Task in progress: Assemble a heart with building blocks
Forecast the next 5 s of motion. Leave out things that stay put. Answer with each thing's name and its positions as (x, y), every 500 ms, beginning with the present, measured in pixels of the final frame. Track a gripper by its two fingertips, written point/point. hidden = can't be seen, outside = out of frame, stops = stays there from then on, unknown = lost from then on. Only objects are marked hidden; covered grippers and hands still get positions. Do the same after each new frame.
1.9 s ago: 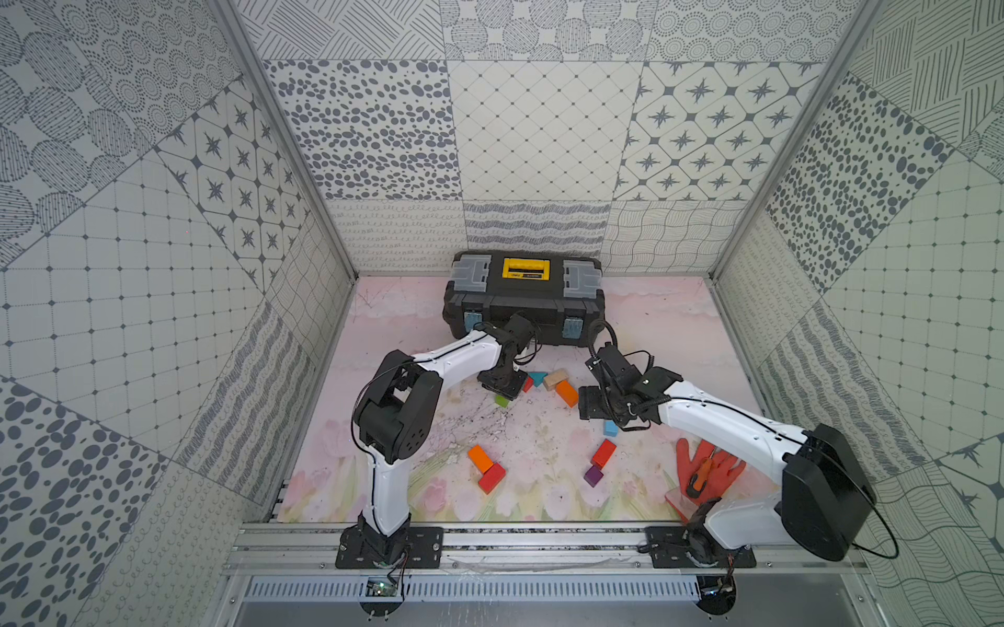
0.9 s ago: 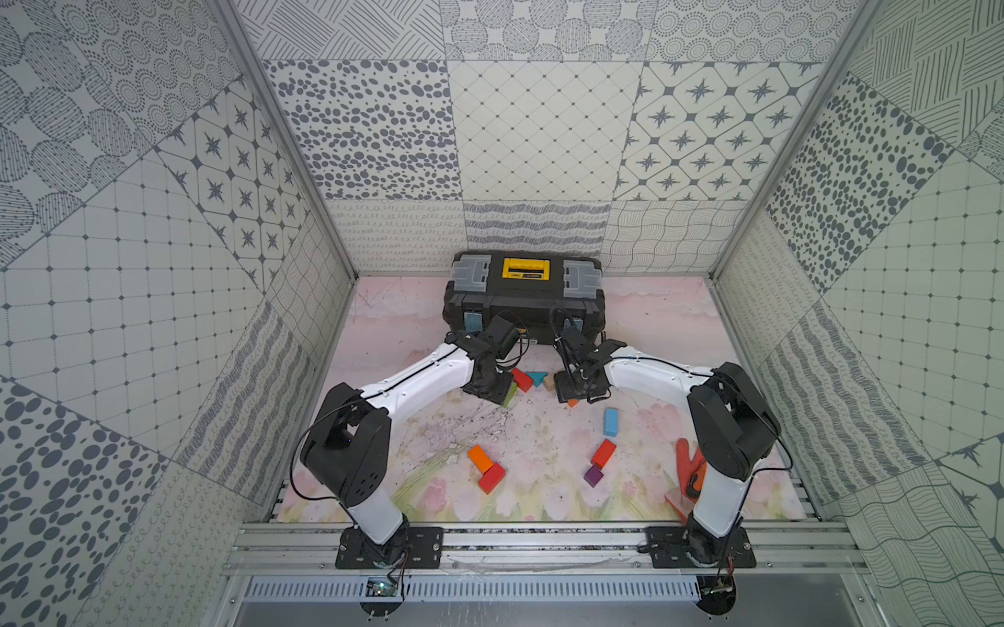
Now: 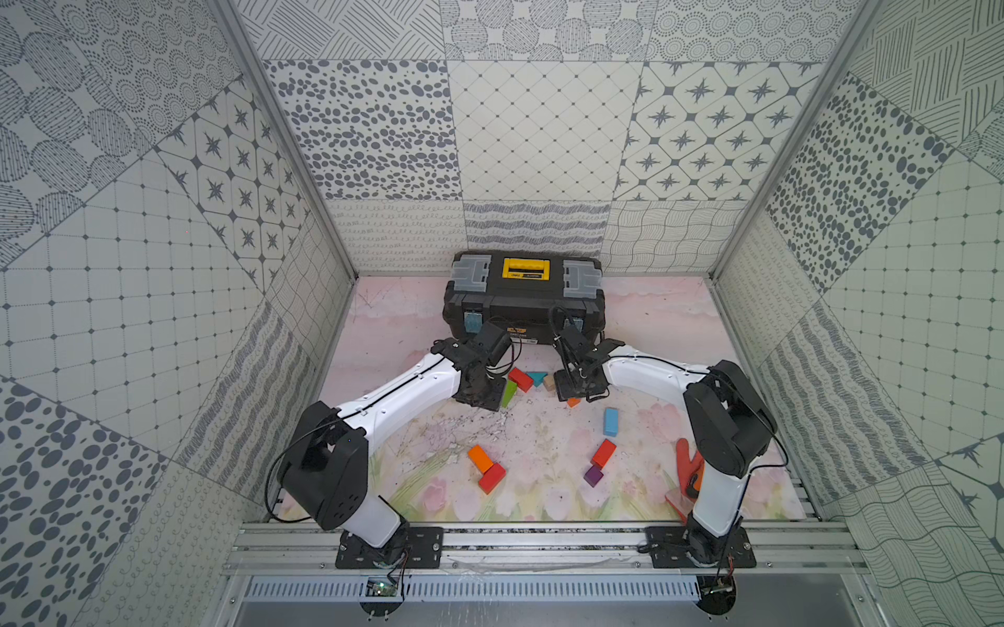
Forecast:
robot's left gripper: (478, 397)/(497, 402) (473, 417)/(495, 422) (451, 452)/(476, 449) (471, 425)/(486, 421) (483, 413)/(499, 407) (482, 406)/(499, 400) (438, 418)/(461, 407) (410, 431)/(431, 414) stops
robot's right gripper: (561, 392)/(584, 388) (546, 392)/(574, 385) (535, 428)/(564, 415) (551, 405)/(583, 397) (561, 408)/(592, 402) (561, 409)/(592, 403) (486, 468)/(514, 444) (480, 467)/(495, 454) (514, 426)/(524, 421) (508, 420)/(520, 413) (508, 414)/(517, 408)

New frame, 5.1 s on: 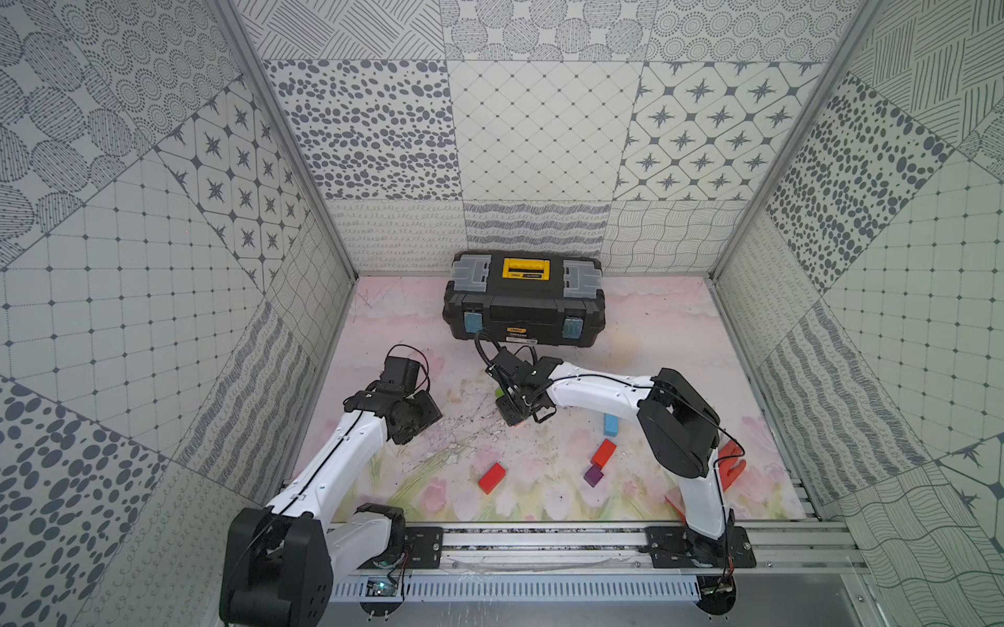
red rectangular block: (493, 477) (493, 477) (493, 477) (493, 477) (493, 477) hidden hidden hidden hidden (551, 428) (557, 420)
robot's left gripper: (416, 427)/(435, 413) (417, 427)/(436, 413) (417, 426)/(436, 412) (418, 424)/(437, 410) (472, 453)/(498, 452) (487, 480)/(508, 487) (479, 472)/(503, 482) (489, 471)/(498, 475) (540, 434)/(554, 443) (547, 425)/(555, 431) (554, 418)/(562, 424)
robot's right gripper: (508, 414)/(518, 408) (511, 411)/(521, 405) (509, 410)/(521, 404) (505, 413)/(531, 398) (560, 400)/(593, 394) (584, 392)/(616, 392) (585, 395)/(615, 395) (591, 394)/(611, 395) (600, 397)/(619, 398) stops

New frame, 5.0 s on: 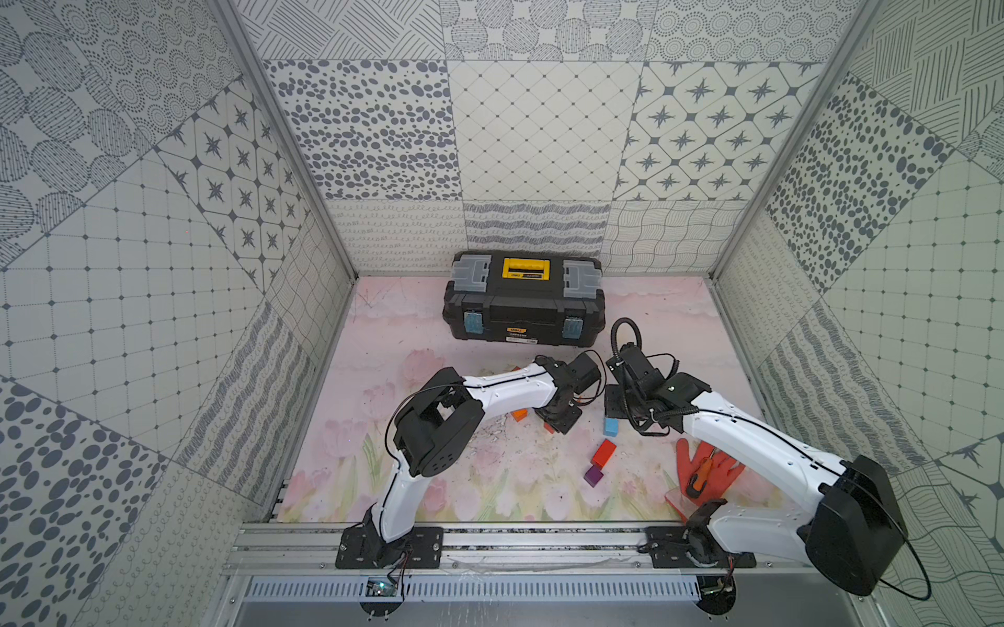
light blue rectangular block: (610, 422) (610, 422) (610, 422) (610, 422) (610, 422) (610, 422) (610, 422) (610, 422) hidden (527, 431) hidden
robot's left gripper: (554, 418)/(562, 424) (557, 415)/(565, 421) (558, 411)/(566, 418) (561, 407)/(569, 413) (557, 402)/(572, 415) (523, 387)/(542, 399) (512, 403)/(529, 411) (487, 390)/(505, 394) (438, 397)/(456, 391) stops
robot's right gripper: (605, 401)/(624, 403) (607, 402)/(626, 403) (608, 402)/(626, 404) (608, 402)/(627, 403) (602, 402)/(632, 405) (591, 414)/(621, 415) (596, 417)/(616, 418) (583, 408)/(594, 406) (518, 430)/(533, 420) (516, 435)/(534, 422) (525, 431)/(534, 424)

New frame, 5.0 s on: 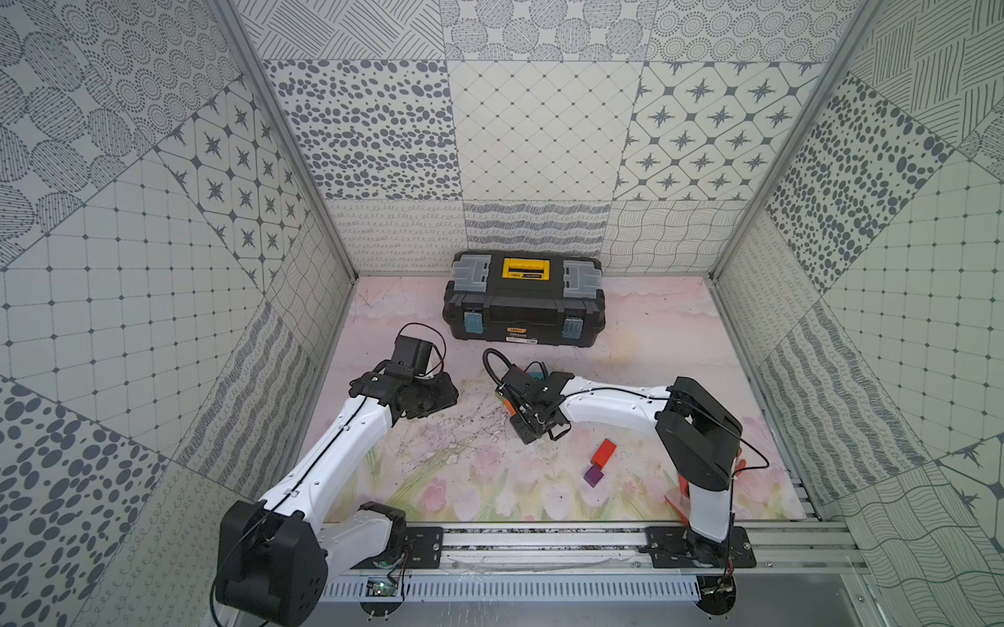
robot's left gripper: (440, 400)/(457, 394) (440, 400)/(456, 393) (440, 400)/(457, 393) (443, 402)/(461, 394) (477, 405)/(495, 402) (479, 403)/(497, 401) stops
robot's right gripper: (525, 431)/(534, 424) (526, 428)/(534, 422) (524, 430)/(535, 421) (523, 414)/(547, 398) (550, 400)/(581, 388) (548, 421)/(580, 404) (550, 418)/(580, 403) (554, 414)/(583, 401) stops

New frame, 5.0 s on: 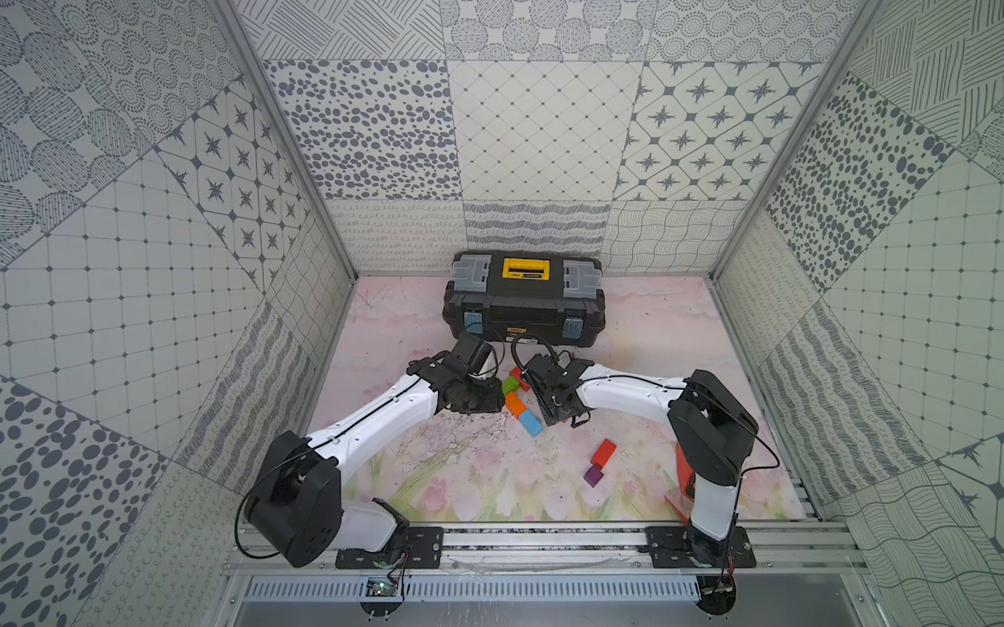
robot's left gripper: (485, 403)/(504, 402) (506, 397)/(527, 399) (587, 442)/(607, 458) (605, 457)/(611, 463) (577, 438)/(586, 445) (550, 434)/(558, 440) (548, 432)/(558, 437) (550, 430)/(560, 436) (550, 429)/(560, 435) (548, 429)/(561, 436) (544, 408)/(565, 418)
robot's right gripper: (555, 411)/(587, 399) (595, 376)/(630, 378) (647, 406)/(680, 420) (652, 408)/(680, 422) (650, 407)/(676, 420) (613, 397)/(639, 407) (590, 383)/(615, 390) (584, 387)/(610, 392) (582, 387)/(608, 392) (584, 387)/(611, 392) (582, 404)/(615, 405)

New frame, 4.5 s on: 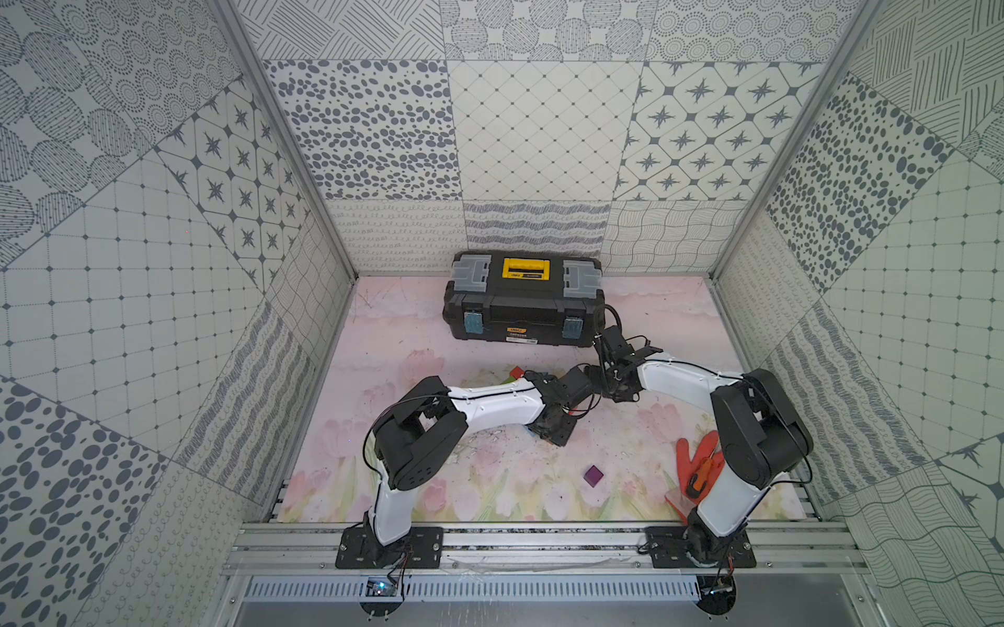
robot's left gripper: (548, 429)/(561, 436) (544, 408)/(565, 418) (500, 418)/(516, 421) (496, 428)/(512, 429) (496, 427)/(511, 427) (496, 427)/(511, 427) (495, 426)/(511, 427) (491, 420)/(507, 420) (482, 419)/(498, 419) stops
robot's right gripper: (584, 387)/(611, 392) (582, 404)/(615, 405) (554, 457)/(583, 449) (550, 450)/(570, 445) (547, 444)/(566, 440) (546, 440)/(563, 436) (543, 444)/(574, 435) (572, 478)/(602, 468) (560, 474)/(571, 470) (531, 467)/(560, 454) (536, 462)/(560, 453)

